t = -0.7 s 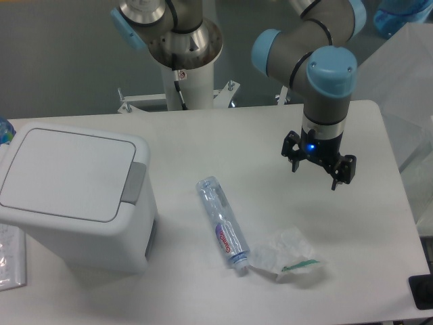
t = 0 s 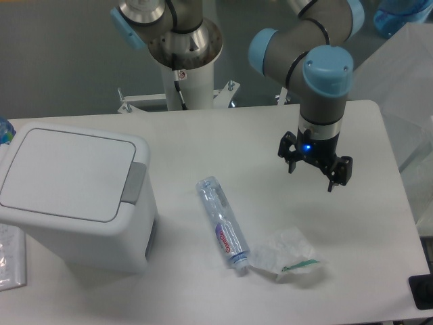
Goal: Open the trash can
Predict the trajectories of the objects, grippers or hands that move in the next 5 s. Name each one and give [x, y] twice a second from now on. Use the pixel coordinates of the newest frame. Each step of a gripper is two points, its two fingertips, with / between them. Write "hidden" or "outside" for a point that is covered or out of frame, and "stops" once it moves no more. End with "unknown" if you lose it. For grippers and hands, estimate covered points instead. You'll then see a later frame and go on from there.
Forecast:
gripper: [341, 191]/[303, 174] [330, 199]/[289, 185] [299, 218]/[254, 209] [265, 222]/[221, 208] [255, 222]/[211, 203] [252, 211]/[203, 189] [247, 204]/[198, 182] [242, 202]/[194, 181] [221, 201]/[173, 179] [190, 203]/[142, 179] [189, 198]/[140, 173]

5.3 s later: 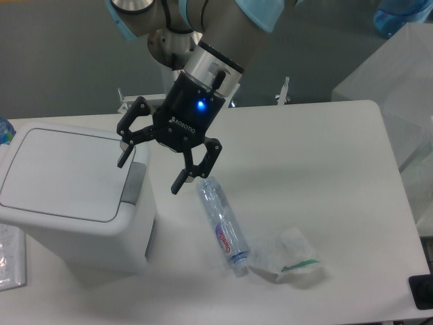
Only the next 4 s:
white trash can lid: [68, 174] [68, 174] [68, 174] [68, 174] [53, 165] [27, 148] [13, 141] stops
gripper: [189, 198]/[140, 174] [187, 194]/[138, 170] [194, 198]/[148, 179] [200, 208]/[154, 193] [200, 212]/[154, 197] [199, 214]/[153, 199] [206, 212]/[156, 196] [273, 253]/[222, 241] [342, 262]/[291, 255]

